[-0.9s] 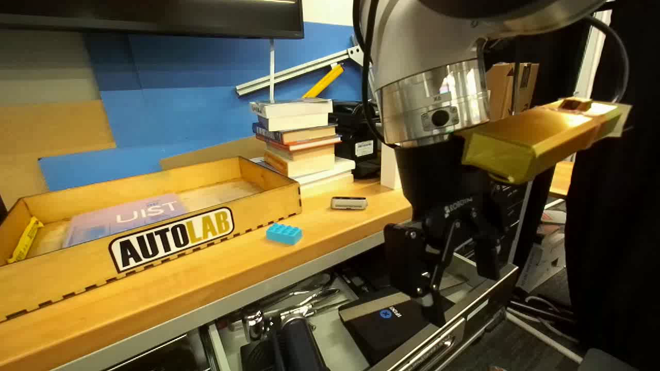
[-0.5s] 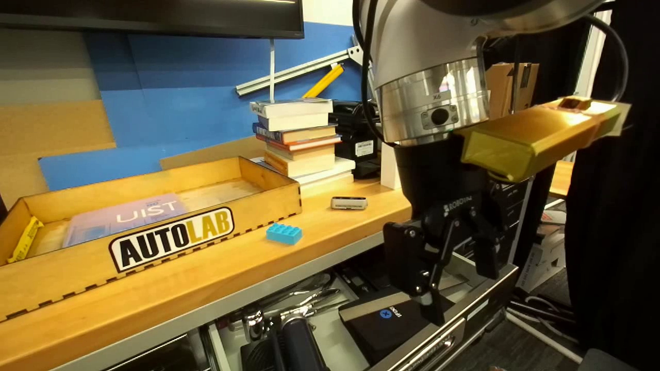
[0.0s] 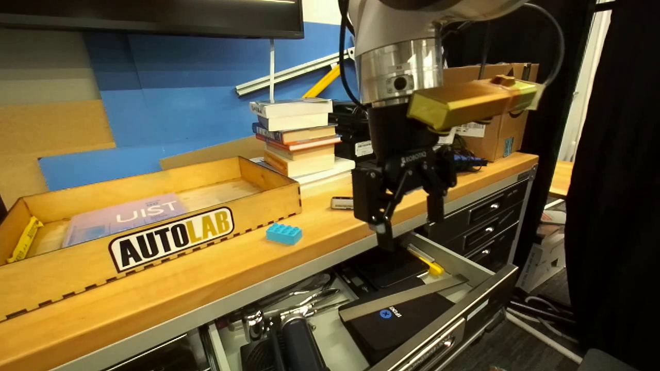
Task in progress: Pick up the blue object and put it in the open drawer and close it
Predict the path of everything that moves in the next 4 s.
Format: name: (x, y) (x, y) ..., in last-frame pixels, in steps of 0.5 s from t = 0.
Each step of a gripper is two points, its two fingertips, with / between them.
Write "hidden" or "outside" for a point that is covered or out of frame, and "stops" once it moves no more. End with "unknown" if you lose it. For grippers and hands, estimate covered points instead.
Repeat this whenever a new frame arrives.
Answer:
blue toy brick: (284, 234) (284, 234) (284, 234) (284, 234) (287, 241) (317, 265) (365, 308) (385, 328) (385, 328)
gripper: (435, 221)/(389, 246) (351, 197)/(312, 212) (311, 213)/(276, 229) (302, 223)/(270, 238) (292, 235)/(276, 244) (317, 256)/(301, 265) (383, 306)/(364, 314) (429, 314)/(382, 330) (471, 350)/(417, 369)

